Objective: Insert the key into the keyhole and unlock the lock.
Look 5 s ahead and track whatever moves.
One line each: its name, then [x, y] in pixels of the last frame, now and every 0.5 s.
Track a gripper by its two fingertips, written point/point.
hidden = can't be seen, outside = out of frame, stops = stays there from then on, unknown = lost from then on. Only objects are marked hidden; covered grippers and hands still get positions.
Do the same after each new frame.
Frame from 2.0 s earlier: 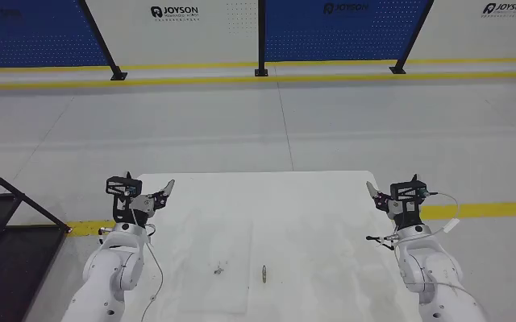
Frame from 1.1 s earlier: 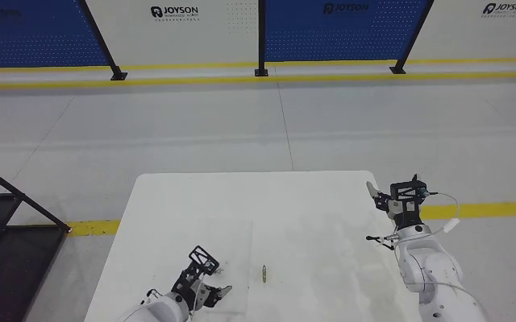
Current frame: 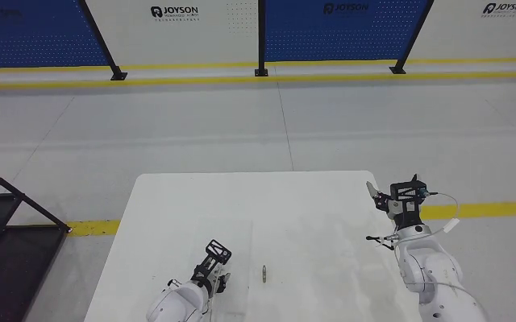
robot's left gripper: [207, 259]/[233, 279] [216, 263]/[229, 273] [216, 264]/[226, 273] [217, 267]/[224, 272] [219, 269]/[220, 270] [223, 258]/[223, 259] [220, 239]/[221, 239] [210, 236]/[210, 237] stops
robot's right gripper: [365, 184]/[417, 178] [365, 184]/[417, 178] [365, 184]/[417, 178] [365, 184]/[417, 178] [365, 184]/[417, 178] [365, 184]/[417, 178] [365, 185]/[416, 179] [276, 271]/[311, 234] [246, 299]/[279, 263] [250, 287]/[278, 261] [259, 275]/[263, 271]

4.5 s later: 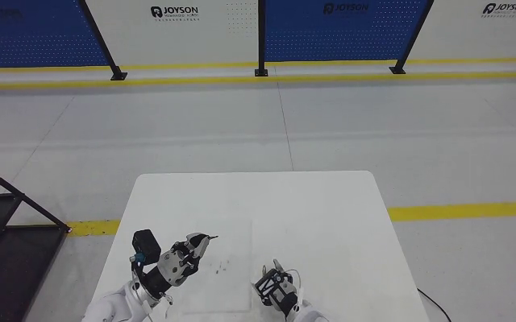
small silver key: [211, 237] [211, 237] [211, 237] [211, 237] [214, 236] [227, 234] [243, 235] [253, 242] [260, 244] [265, 245] [265, 244]
brass padlock: [264, 274] [266, 269] [268, 265] [269, 261] [273, 261] [281, 248] [285, 243] stops
robot's left gripper: [210, 236]/[210, 237] [210, 236]/[210, 237] [210, 236]/[210, 237] [210, 236]/[210, 237] [210, 236]/[210, 237] [222, 232]/[222, 233] [236, 233]/[236, 233] [247, 239]/[246, 239] [256, 242]/[256, 242] stops
robot's right gripper: [250, 287]/[278, 261] [259, 275]/[263, 271] [258, 267]/[260, 266] [267, 261]/[268, 260] [274, 265]/[276, 263] [277, 248]/[278, 246] [283, 242]/[283, 241] [281, 242]/[281, 241] stops

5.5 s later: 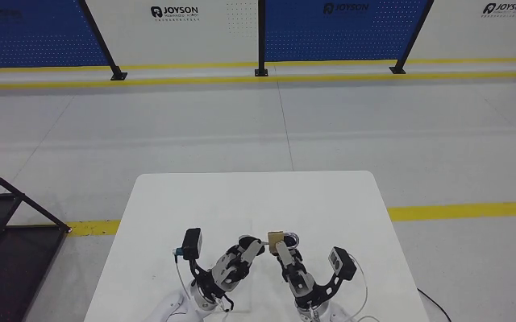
robot's left gripper: [260, 240]/[260, 240] [258, 232]/[261, 245] [250, 231]/[252, 272] [258, 237]/[259, 253] [259, 237]/[260, 248] [260, 239]/[260, 244] [260, 241]/[260, 241] [262, 242]/[262, 242] [264, 243]/[264, 244] [265, 245]/[265, 246] [264, 249]/[264, 249]

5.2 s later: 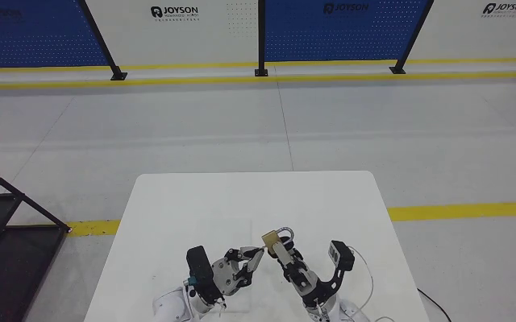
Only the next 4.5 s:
small silver key: [264, 246] [266, 245] [267, 244] [267, 244] [266, 245] [267, 245] [251, 255] [231, 269] [228, 279] [227, 279]
brass padlock: [277, 239] [277, 238] [276, 238] [276, 239] [277, 239] [278, 238] [259, 248] [235, 260] [231, 270] [234, 269]
robot's left gripper: [264, 249]/[264, 249] [266, 248]/[266, 248] [265, 244]/[269, 252] [266, 248]/[267, 248] [265, 247]/[266, 247] [265, 246]/[265, 248] [221, 221]/[248, 269] [163, 220]/[190, 260] [154, 220]/[184, 258] [154, 220]/[184, 258]
robot's right gripper: [274, 243]/[274, 242] [273, 242]/[272, 241] [272, 242]/[272, 241] [272, 244]/[272, 243] [272, 245]/[272, 244] [272, 244]/[272, 243] [278, 238]/[278, 237] [232, 264]/[232, 263] [227, 274]/[228, 273] [215, 283]/[242, 270]

